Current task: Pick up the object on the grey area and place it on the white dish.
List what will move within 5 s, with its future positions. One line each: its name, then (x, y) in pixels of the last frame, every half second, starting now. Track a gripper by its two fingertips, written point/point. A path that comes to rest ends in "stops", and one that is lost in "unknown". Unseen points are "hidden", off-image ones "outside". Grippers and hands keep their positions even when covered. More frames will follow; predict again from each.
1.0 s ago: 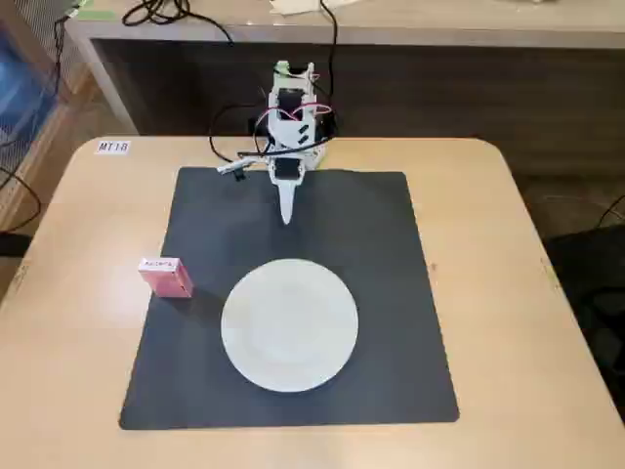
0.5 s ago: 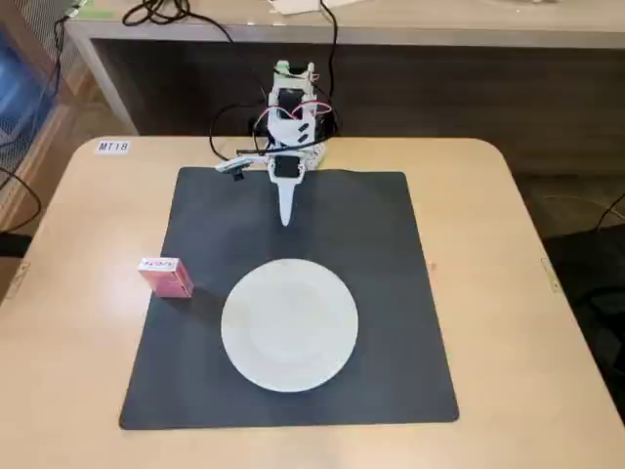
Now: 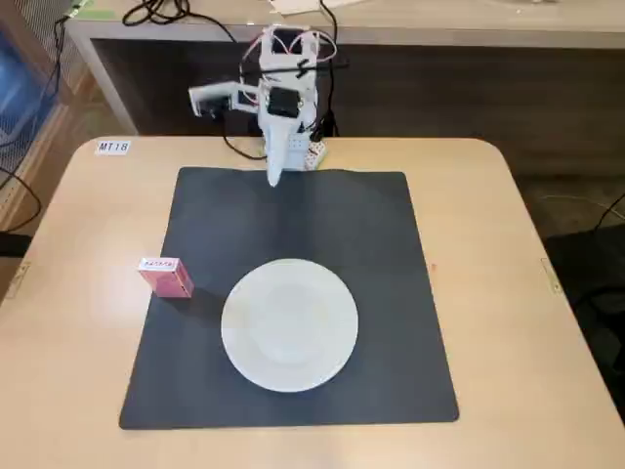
small pink box: (166, 278) (166, 278) (166, 278) (166, 278) (166, 278) (166, 278) (166, 278) (216, 276) (284, 285) (302, 291) hidden
white robot gripper: (272, 186)/(273, 182) (194, 201)/(197, 196) (165, 241)/(171, 234) (138, 269)/(164, 236) (139, 287)/(170, 243) (154, 296)/(177, 258) (172, 290)/(179, 278) (221, 297)/(224, 279) (290, 302)/(288, 286) (304, 301)/(301, 286) (310, 313)/(301, 285)

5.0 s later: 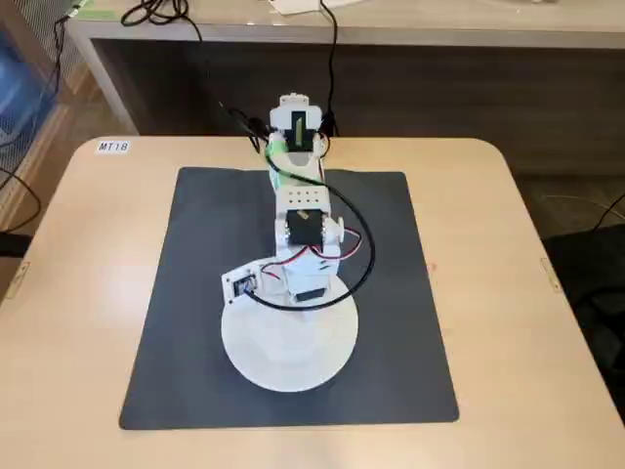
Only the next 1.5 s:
white robot gripper: (310, 313)/(301, 285) (318, 328)/(300, 274) (310, 281)/(297, 238) (292, 194)/(292, 190)

